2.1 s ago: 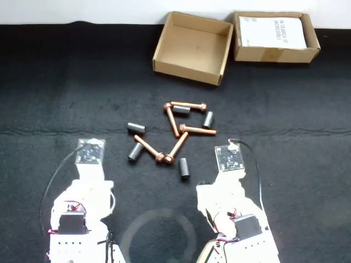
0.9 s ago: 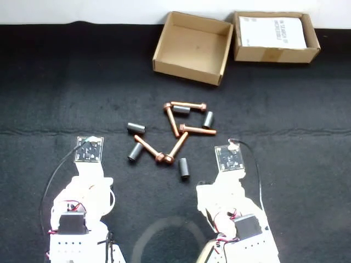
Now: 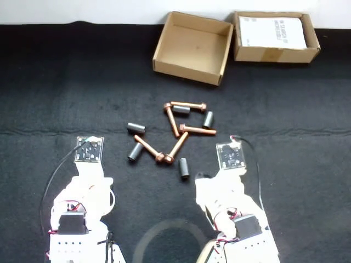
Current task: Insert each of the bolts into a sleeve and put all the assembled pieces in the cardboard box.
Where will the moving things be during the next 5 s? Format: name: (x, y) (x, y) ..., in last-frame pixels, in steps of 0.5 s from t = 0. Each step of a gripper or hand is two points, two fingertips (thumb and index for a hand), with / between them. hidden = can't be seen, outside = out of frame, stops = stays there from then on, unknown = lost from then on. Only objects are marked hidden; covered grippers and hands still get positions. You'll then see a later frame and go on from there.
left gripper: (98, 184)/(103, 184) (98, 184)/(103, 184) (99, 184)/(104, 184) (98, 185)/(102, 185) (92, 180)/(97, 180) (85, 173)/(90, 173) (93, 168)/(99, 169) (97, 170)/(103, 171) (98, 172)/(104, 173) (98, 167)/(103, 168) (111, 157)/(117, 158)
right gripper: (199, 174)/(203, 173) (196, 163)/(200, 162) (200, 169)/(204, 168) (209, 182)/(213, 180) (198, 178)/(206, 174) (183, 169)/(194, 164) (179, 171)/(192, 165) (177, 171)/(191, 167) (179, 171)/(189, 168) (198, 145)/(207, 144) (222, 131)/(231, 130)

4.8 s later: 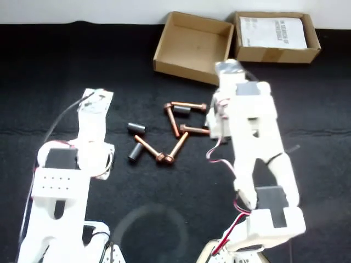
dark metal sleeve: (135, 152) (135, 152) hidden (135, 152) (135, 152) hidden hidden hidden hidden (131, 167) (131, 167)
left gripper: (98, 163)/(103, 164) (131, 147)/(137, 149) (152, 149)/(162, 155) (155, 146)/(166, 158) (151, 141)/(155, 158) (145, 140)/(145, 157) (148, 141)/(146, 156) (149, 142)/(147, 155) (150, 144)/(149, 154) (151, 143)/(151, 150) (152, 130)/(155, 136)
right gripper: (211, 127)/(220, 125) (238, 137)/(248, 137) (235, 169)/(245, 169) (236, 173)/(246, 172) (236, 173)/(246, 172) (236, 173)/(246, 172) (236, 173)/(246, 172) (236, 172)/(246, 172) (238, 172)/(248, 171) (237, 169)/(247, 168) (225, 158)/(236, 156)

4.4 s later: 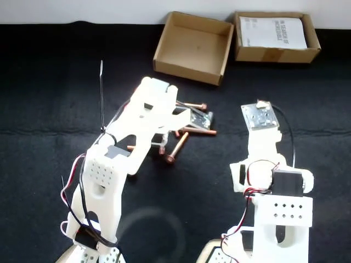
dark metal sleeve: hidden hidden hidden (211, 136) (204, 123) (194, 116) (180, 123) (174, 128) (175, 129) stops
copper bolt: (147, 149) hidden hidden hidden (156, 101) (156, 105) (160, 103) (168, 94) (175, 98) (177, 103) (176, 111)
shallow open cardboard box: (193, 48) (193, 48) (193, 48) (194, 51) (196, 63) (192, 70) stops
left gripper: (151, 146)/(150, 153) (152, 133)/(154, 139) (153, 120)/(158, 124) (154, 105)/(161, 108) (153, 93)/(161, 95) (153, 96)/(161, 98) (155, 94)/(166, 97) (161, 85)/(174, 89) (168, 88)/(182, 92) (170, 93)/(184, 97) (169, 102)/(183, 106)
right gripper: (239, 171)/(249, 170) (228, 160)/(238, 159) (216, 149)/(227, 147) (204, 138)/(217, 135) (196, 124)/(211, 122) (186, 116)/(201, 114) (172, 125)/(186, 120) (167, 132)/(180, 125) (168, 133)/(181, 127) stops
human hand: outside outside outside (247, 87)/(228, 66) (243, 97)/(224, 84) (246, 102)/(217, 84) outside outside outside outside outside

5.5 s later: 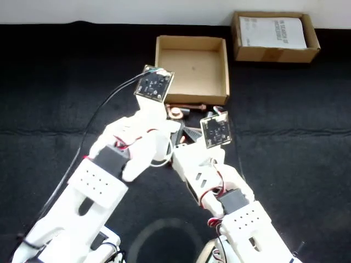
dark metal sleeve: (179, 130) (184, 129) (200, 94) (196, 67) (201, 46) hidden hidden hidden hidden hidden hidden
copper bolt: (177, 125) (184, 130) (200, 95) (196, 70) (201, 50) (202, 64) (202, 78) hidden hidden (217, 82) hidden
left gripper: (168, 117)/(183, 121) (156, 127)/(179, 135) (118, 118)/(123, 118) (105, 138)/(110, 138) (99, 147)/(103, 146) (100, 152)/(104, 152) (101, 157)/(105, 157) (102, 160)/(107, 161) (103, 162)/(113, 162) (101, 160)/(119, 157) (97, 157)/(117, 153)
right gripper: (172, 133)/(185, 128) (176, 131)/(190, 125) (191, 94)/(207, 93) (189, 70)/(203, 68) (195, 48)/(207, 47) (196, 63)/(207, 62) (197, 78)/(207, 77) (204, 78)/(216, 77) (208, 75)/(222, 74) (202, 71)/(218, 70) (191, 83)/(209, 80)

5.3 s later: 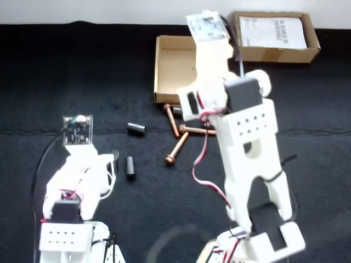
dark metal sleeve: (131, 167) (131, 167) (131, 167) (131, 167) (131, 167) (131, 167) hidden hidden hidden hidden (202, 129)
left gripper: (95, 155)/(116, 151) (93, 140)/(116, 136) (83, 140)/(105, 134) (66, 147)/(88, 140) (56, 155)/(76, 148) (51, 160)/(71, 154) (47, 163)/(67, 158) (47, 163)/(67, 158) (72, 157)/(91, 154) (104, 149)/(122, 149) (135, 141)/(152, 144)
right gripper: (189, 104)/(207, 101) (195, 142)/(212, 138) (172, 162)/(187, 156) (152, 168)/(165, 161) (133, 166)/(147, 159) (124, 167)/(137, 161) (122, 170)/(135, 165) (125, 169)/(135, 166) (145, 159)/(155, 156) (168, 146)/(179, 144) (191, 134)/(204, 131)

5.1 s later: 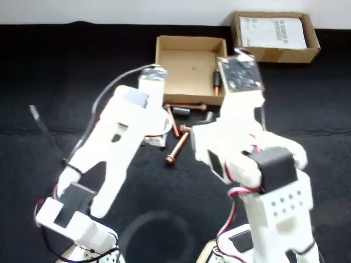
dark metal sleeve: (202, 129) (219, 153) (222, 159) (221, 156) (220, 159) (220, 159) (220, 158) (219, 156) stops
copper bolt: (177, 148) (177, 148) (177, 148) (177, 148) (177, 148) (177, 148) (177, 148) hidden (166, 133) stops
left gripper: (141, 139)/(158, 144) (168, 147)/(183, 155) (166, 149)/(180, 157) (158, 147)/(172, 154) (171, 140)/(184, 149) (183, 153)/(193, 164) (178, 146)/(187, 156) (166, 136)/(168, 145) (159, 126)/(156, 133) (157, 121)/(153, 127) (158, 119)/(153, 127)
right gripper: (195, 131)/(209, 129) (211, 154)/(226, 153) (213, 161)/(229, 159) (212, 158)/(228, 156) (211, 161)/(228, 159) (211, 161)/(228, 159) (211, 159)/(227, 158) (210, 157)/(226, 156) stops

